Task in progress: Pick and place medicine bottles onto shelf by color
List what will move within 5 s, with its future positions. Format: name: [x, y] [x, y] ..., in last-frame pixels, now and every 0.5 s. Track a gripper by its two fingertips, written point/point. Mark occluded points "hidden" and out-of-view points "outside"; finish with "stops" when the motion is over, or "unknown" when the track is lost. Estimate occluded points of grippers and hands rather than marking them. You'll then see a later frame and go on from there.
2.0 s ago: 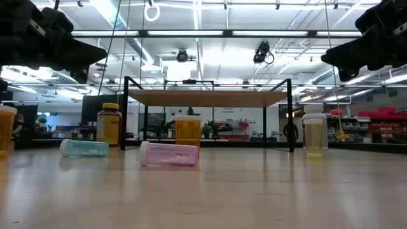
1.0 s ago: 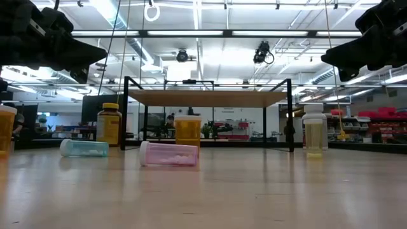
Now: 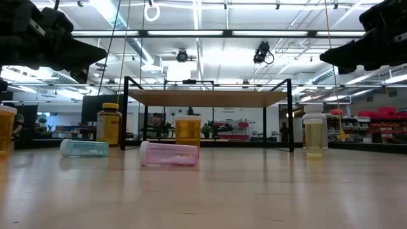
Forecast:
white medicine bottle: [315, 127] [315, 127] [315, 127] [315, 127] [315, 127] [315, 127] [315, 127] [315, 127] [315, 127] [314, 127] [305, 101]
robot's left gripper: [106, 56]/[105, 54] [106, 53]/[105, 52] [107, 40]/[105, 38] [112, 57]/[113, 53] [97, 65]/[108, 61] [93, 56]/[105, 54] [102, 74]/[113, 72] [102, 75]/[114, 73] [102, 73]/[114, 72] [102, 73]/[114, 71] [106, 73]/[116, 71]
robot's right gripper: [323, 57]/[319, 59] [322, 44]/[317, 48] [321, 44]/[317, 49] [312, 67]/[314, 69] [321, 81]/[332, 81] [315, 89]/[326, 90] [314, 100]/[325, 99] [312, 104]/[331, 102] [302, 111]/[322, 110] [304, 114]/[319, 114] [299, 93]/[312, 93]

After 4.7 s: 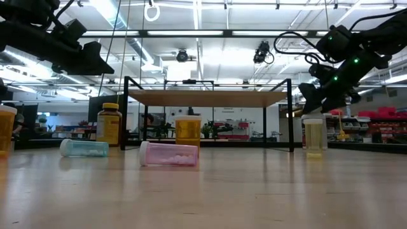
white medicine bottle: [314, 127] [299, 84] [283, 76] [267, 77] [251, 78] stops
robot's left gripper: [102, 73]/[114, 71] [106, 73]/[117, 70] [106, 73]/[117, 70] [107, 73]/[117, 70] [107, 74]/[117, 71] [107, 76]/[117, 72] [106, 78]/[116, 75] [105, 80]/[115, 77] [105, 74]/[116, 72] [113, 95]/[121, 96] [109, 99]/[122, 101]
robot's right gripper: [304, 113]/[317, 113] [290, 69]/[302, 70] [262, 46]/[273, 49] [246, 64]/[257, 66] [242, 67]/[252, 70] [245, 63]/[257, 66] [243, 63]/[257, 68] [242, 49]/[255, 55] [240, 29]/[252, 38] [233, 29]/[245, 38] [232, 34]/[245, 41]

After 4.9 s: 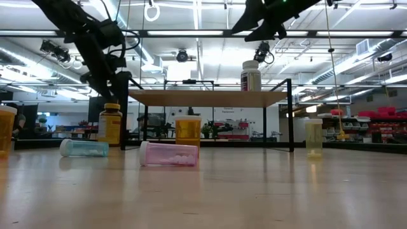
brown bottle with yellow cap and label: [111, 125] [111, 125] [112, 125] [111, 122] [117, 98] [131, 67] [152, 62] [159, 70] [159, 73] [158, 75] [160, 76]
robot's left gripper: [112, 99]/[124, 101] [105, 100]/[118, 104] [106, 108]/[121, 110] [109, 106]/[118, 108] [113, 84]/[122, 86] [126, 49]/[135, 49] [151, 42]/[158, 39] [160, 55]/[167, 55] [154, 57]/[162, 58] [155, 61]/[163, 62] [158, 65]/[166, 65]
robot's right gripper: [231, 33]/[244, 41] [232, 35]/[245, 43] [231, 33]/[244, 41] [232, 35]/[245, 43] [234, 38]/[246, 45] [236, 37]/[249, 45] [238, 37]/[251, 45] [238, 34]/[250, 43] [238, 34]/[251, 43] [238, 34]/[251, 43] [240, 38]/[252, 47]

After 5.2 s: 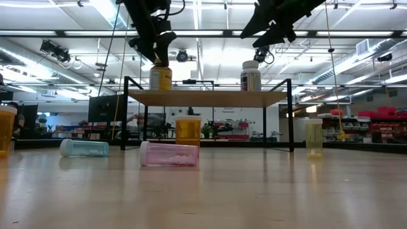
robot's left gripper: [156, 65]/[166, 66] [158, 58]/[169, 58] [160, 44]/[170, 43] [154, 32]/[164, 25] [136, 37]/[139, 22] [133, 48]/[129, 32] [131, 54]/[124, 38] [130, 55]/[123, 39] [130, 59]/[122, 43] [129, 59]/[122, 44] [129, 62]/[121, 47]
robot's right gripper: [240, 38]/[252, 47] [240, 38]/[252, 47] [239, 36]/[252, 45] [240, 33]/[252, 43] [231, 10]/[238, 29] [213, 45]/[221, 59] [191, 93]/[204, 103] [181, 117]/[195, 122] [181, 115]/[194, 120] [181, 116]/[193, 120] [179, 124]/[191, 126]

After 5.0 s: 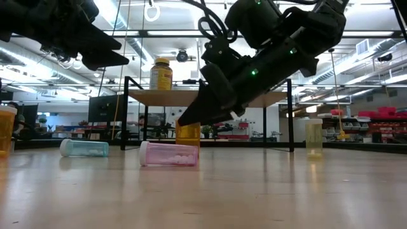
orange pill vial: [188, 136] [188, 136] [188, 134] [210, 75] [239, 62] [256, 74] [257, 83] stops
robot's right gripper: [179, 124]/[191, 126] [179, 123]/[190, 125] [179, 117]/[189, 119] [202, 50]/[211, 58] [243, 51]/[251, 56] [250, 70]/[260, 73] [249, 78]/[258, 81] [249, 79]/[260, 82] [246, 70]/[259, 76] [248, 49]/[257, 61] [271, 52]/[282, 65]

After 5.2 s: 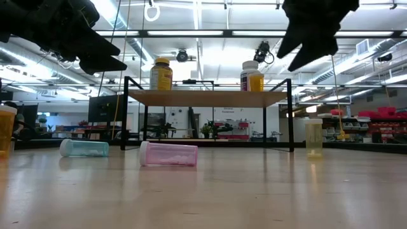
pale yellow pill vial: [314, 138] [314, 138] [314, 138] [314, 138] [314, 138] [314, 138] [314, 138] [308, 131] [293, 114] [268, 87] [244, 61]
robot's left gripper: [126, 68]/[120, 53] [126, 69]/[119, 55] [125, 71]/[118, 57] [125, 72]/[118, 58] [125, 72]/[118, 58] [124, 73]/[117, 60] stops
robot's right gripper: [279, 61]/[290, 73] [298, 93]/[311, 101] [306, 116]/[324, 118] [311, 129]/[326, 127] [311, 127]/[323, 126] [306, 125]/[318, 124] [306, 127]/[316, 126] [308, 128]/[315, 127] [283, 92]/[289, 95] [251, 58]/[256, 61] [241, 56]/[245, 57]

